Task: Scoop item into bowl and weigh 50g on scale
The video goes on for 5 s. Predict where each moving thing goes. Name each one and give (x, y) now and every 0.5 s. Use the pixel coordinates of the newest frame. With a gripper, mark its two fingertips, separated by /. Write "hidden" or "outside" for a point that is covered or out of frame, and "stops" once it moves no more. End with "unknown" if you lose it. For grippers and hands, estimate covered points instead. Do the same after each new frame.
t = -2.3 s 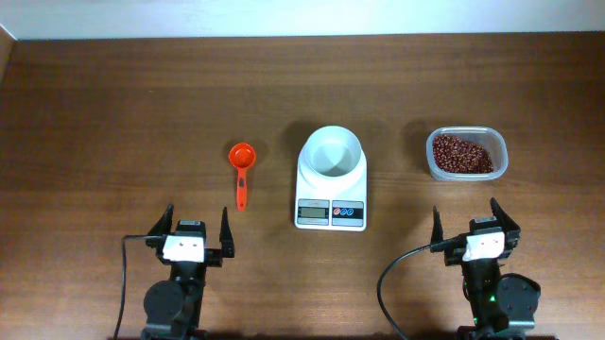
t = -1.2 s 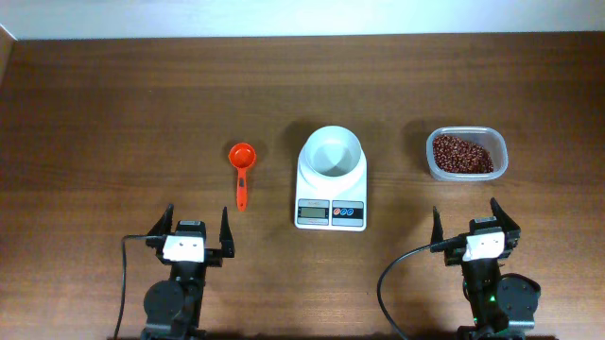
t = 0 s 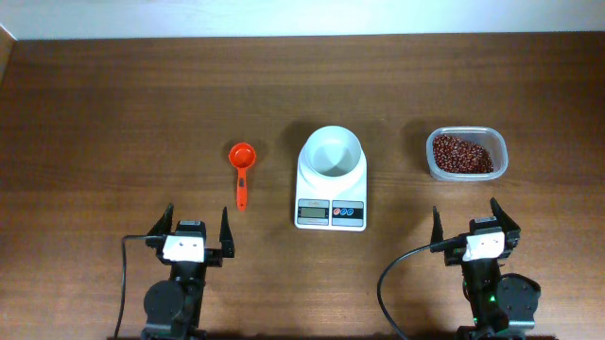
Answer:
robot's left gripper: (173, 206)/(225, 209) (173, 206)/(225, 209) (163, 200)/(219, 205) (198, 147)/(249, 154) (239, 115)/(239, 115) (226, 109)/(268, 112) (229, 113)/(269, 115) (228, 113)/(269, 116) (236, 114)/(262, 115) (219, 149)/(254, 147) (225, 172)/(255, 170)

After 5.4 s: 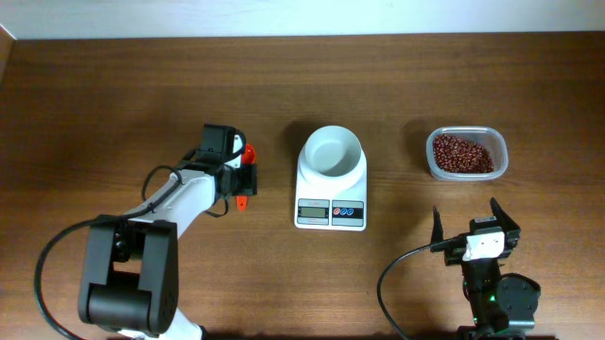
orange measuring scoop: (242, 170) (242, 170) (242, 170) (241, 166) (225, 114) (237, 107) (246, 109) (254, 110) (268, 110) (281, 110) (295, 110)
robot's left gripper: (229, 182)/(255, 182) (231, 180)/(259, 180) (234, 175)/(254, 175) (242, 171)/(248, 171) (228, 120)/(233, 117) (244, 115)/(246, 109) (251, 117)/(253, 110) (262, 119)/(262, 112) (298, 118)/(298, 110) (304, 122)/(305, 115) (308, 122)/(308, 115)
robot's right gripper: (438, 209)/(490, 200) (438, 209)/(490, 200) (438, 209)/(490, 200) (438, 209)/(490, 200) (438, 209)/(490, 200) (430, 211)/(481, 199) (451, 170)/(503, 165) (388, 115)/(403, 117) (315, 135)/(344, 132) (298, 134)/(326, 133) (302, 123)/(319, 123)

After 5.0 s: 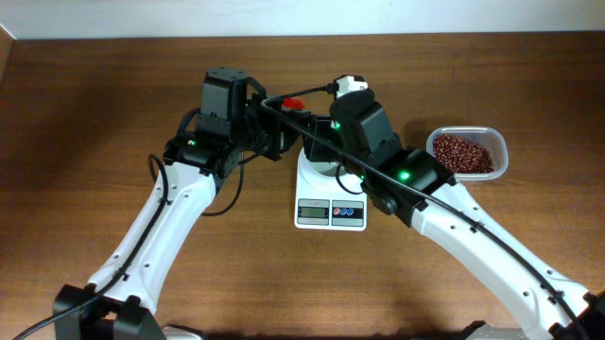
orange measuring scoop: (295, 110) (343, 117) (422, 127) (502, 137) (488, 144) (475, 152) stops
robot's left gripper: (308, 122)/(308, 115) (309, 123)/(309, 115) (298, 137)/(315, 96) (277, 122)/(314, 118) (272, 130)/(310, 138) (269, 129)/(308, 138) (267, 129)/(306, 138) (267, 129)/(306, 138) (269, 134)/(301, 141) (282, 165)/(282, 165) (323, 199)/(344, 224)
robot's right gripper: (302, 123)/(319, 123) (309, 122)/(310, 122) (342, 120)/(343, 120) (507, 132)/(508, 132) (481, 146)/(482, 146) (479, 143)/(479, 143) (474, 144)/(475, 144) (467, 151)/(476, 152) (456, 122)/(498, 124) stops

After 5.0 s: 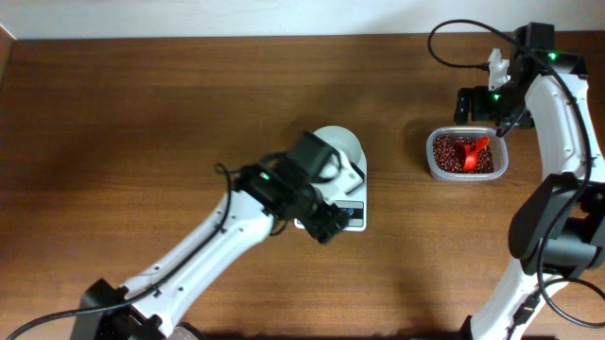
robot's left gripper: (323, 199)/(344, 224) (334, 208)/(343, 252) (340, 207)/(341, 252) (347, 222)/(346, 266) (339, 233)/(339, 274) (327, 216)/(333, 257) (333, 208)/(340, 247) (337, 214)/(343, 255) (335, 209)/(346, 250) (339, 206)/(351, 247) (339, 212)/(351, 253)

